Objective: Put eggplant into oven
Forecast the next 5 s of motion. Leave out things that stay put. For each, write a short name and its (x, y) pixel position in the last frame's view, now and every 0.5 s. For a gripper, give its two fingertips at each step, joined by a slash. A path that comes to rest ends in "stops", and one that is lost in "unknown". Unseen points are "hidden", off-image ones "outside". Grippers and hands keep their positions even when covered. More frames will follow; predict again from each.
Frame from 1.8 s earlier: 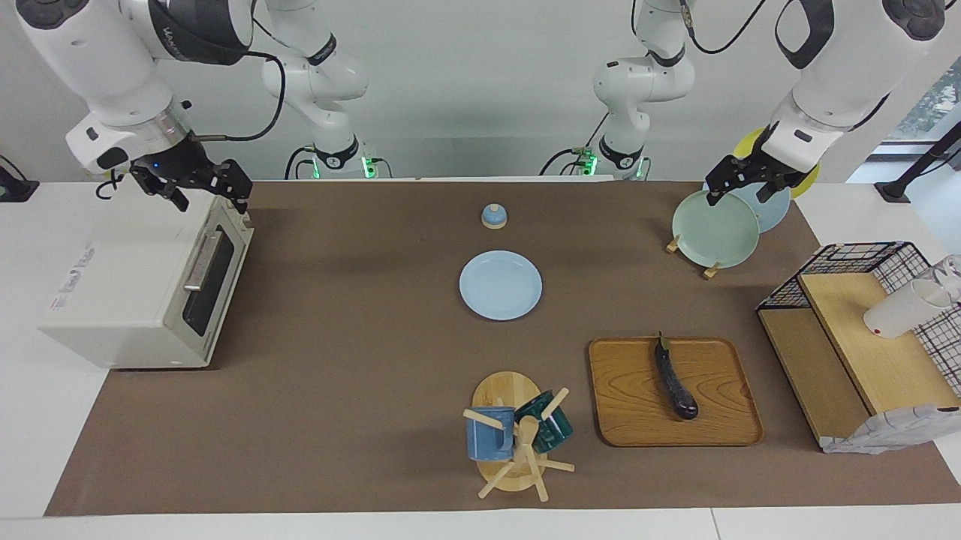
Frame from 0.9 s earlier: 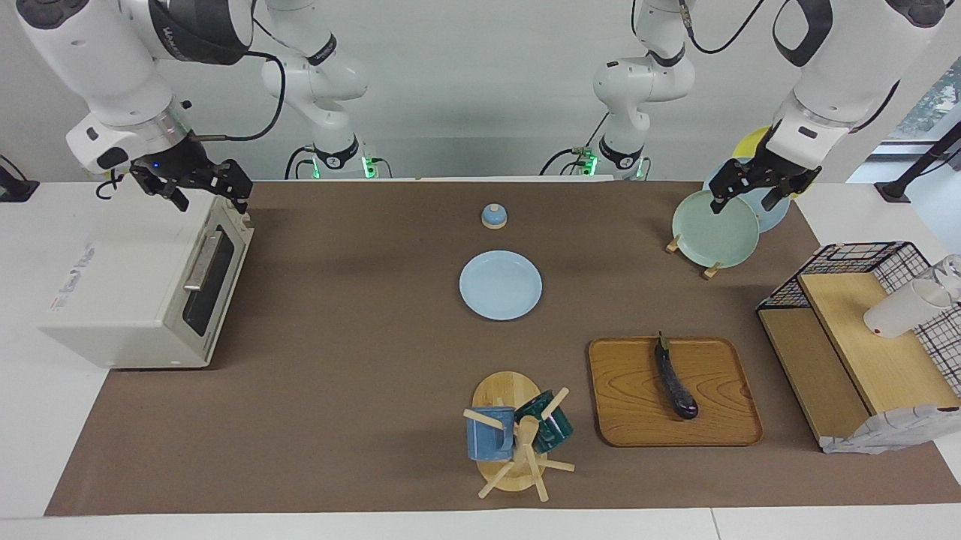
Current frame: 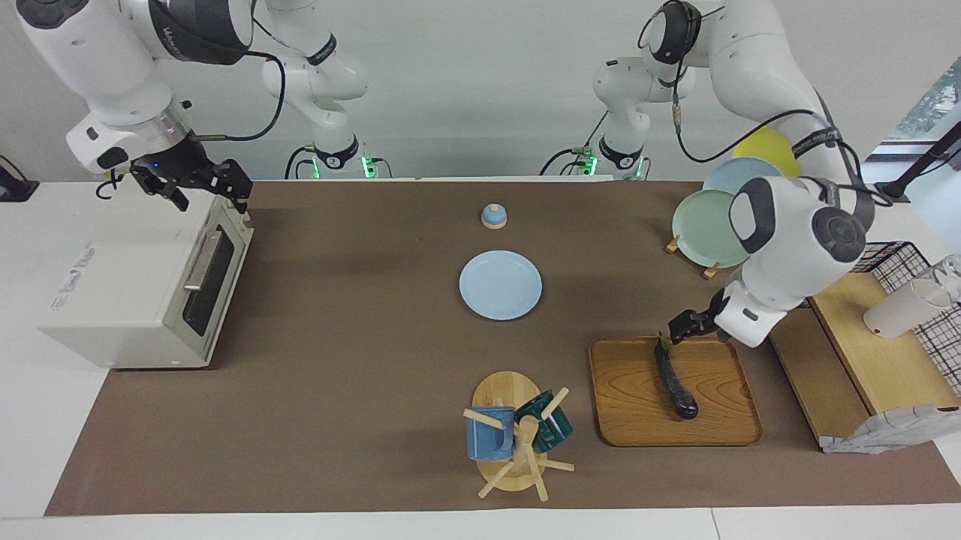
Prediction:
dark purple eggplant: (673, 381) (673, 381) (673, 381) (673, 381) (674, 382) (667, 352) (617, 294) (516, 271) (502, 274) (502, 274) (493, 280)
oven door with glass window: (212, 280) (212, 280) (212, 280) (212, 280) (212, 280) (215, 281) (231, 287) (252, 295) (259, 301) stops
robot's left gripper: (675, 344)/(719, 340) (659, 371)/(701, 371) (649, 372)/(691, 374) (647, 372)/(686, 375) (662, 375)/(676, 376) (665, 359)/(678, 359) (606, 287)/(619, 286) (503, 269)/(515, 268) (491, 274)/(502, 274) (493, 275)/(504, 274) (493, 278)/(528, 275)
robot's right gripper: (186, 207)/(241, 210) (199, 211)/(243, 213) (220, 240)/(222, 240) (199, 249)/(200, 249) (202, 261)/(203, 261) (213, 265)/(213, 266) (261, 289)/(261, 289) (288, 310)/(288, 310) (298, 319)/(298, 319) (325, 324)/(325, 325) (352, 314)/(368, 315)

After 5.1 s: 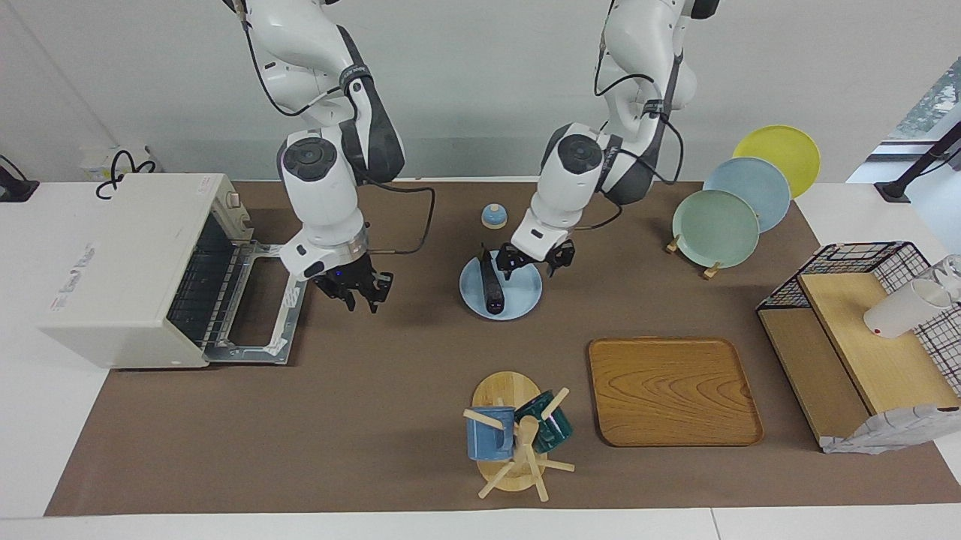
dark purple eggplant: (491, 282) (491, 282) (491, 282) (491, 282) (491, 282) (491, 282) (491, 282) (479, 281) (431, 292) (329, 292) (248, 286)
light blue plate: (500, 285) (500, 285) (500, 285) (500, 285) (500, 285) (500, 285) (500, 285) (492, 283) (446, 293) (345, 293) (265, 287)
robot's left gripper: (510, 279)/(548, 275) (636, 271)/(680, 268) (687, 238)/(735, 236) (689, 220)/(737, 218) (703, 198)/(752, 194) (711, 204)/(759, 201) (712, 209)/(761, 207) stops
robot's right gripper: (353, 308)/(374, 310) (442, 283)/(462, 285) (523, 268)/(544, 269) (525, 281)/(545, 281) (527, 283)/(548, 282) (529, 283)/(548, 281) (530, 280)/(542, 279) (532, 276)/(534, 276) (496, 284)/(497, 284) (378, 295)/(379, 295) (306, 288)/(308, 288)

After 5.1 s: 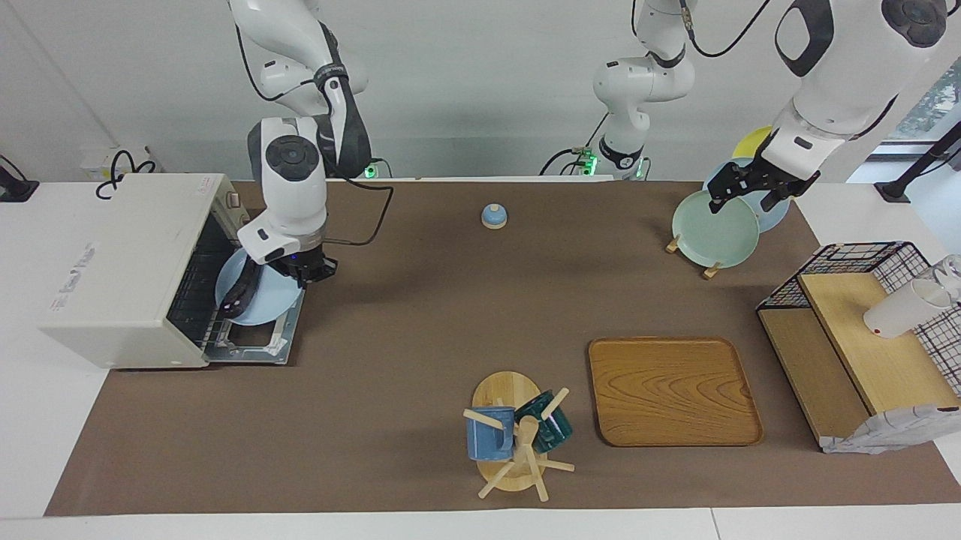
dark purple eggplant: (242, 285) (194, 280) (194, 280) (194, 280) (194, 280) (194, 280) (192, 278) hidden hidden hidden hidden
light blue plate: (258, 287) (212, 284) (212, 285) (213, 285) (213, 285) (213, 285) (211, 284) (191, 281) (176, 279) stops
oven door with glass window: (261, 303) (261, 303) (261, 303) (261, 303) (261, 303) (261, 303) (259, 300) (237, 289) (213, 280) stops
robot's right gripper: (301, 286)/(302, 286) (250, 287)/(251, 287) (244, 287)/(256, 288) (296, 293)/(297, 293) (329, 308)/(330, 308) (312, 315)/(313, 315) (301, 309)/(301, 309) (270, 288)/(271, 288) (205, 267)/(206, 267) (211, 261)/(213, 261) (234, 241)/(267, 239)

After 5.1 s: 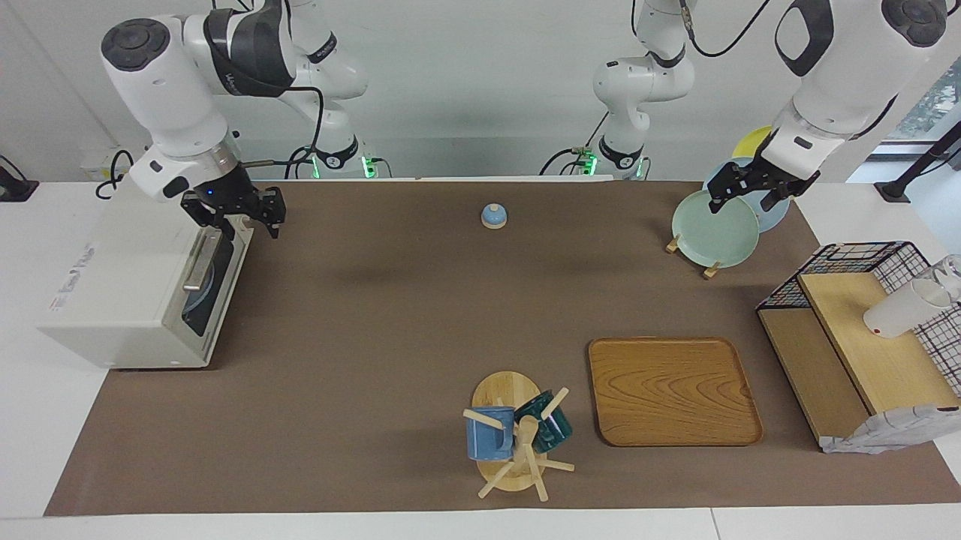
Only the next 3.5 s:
robot's right gripper: (234, 237)/(273, 235) (238, 223)/(291, 223) (233, 223)/(286, 223) (231, 217)/(284, 218) (223, 213)/(276, 214) (200, 217)/(252, 222) (194, 215)/(248, 220) unknown

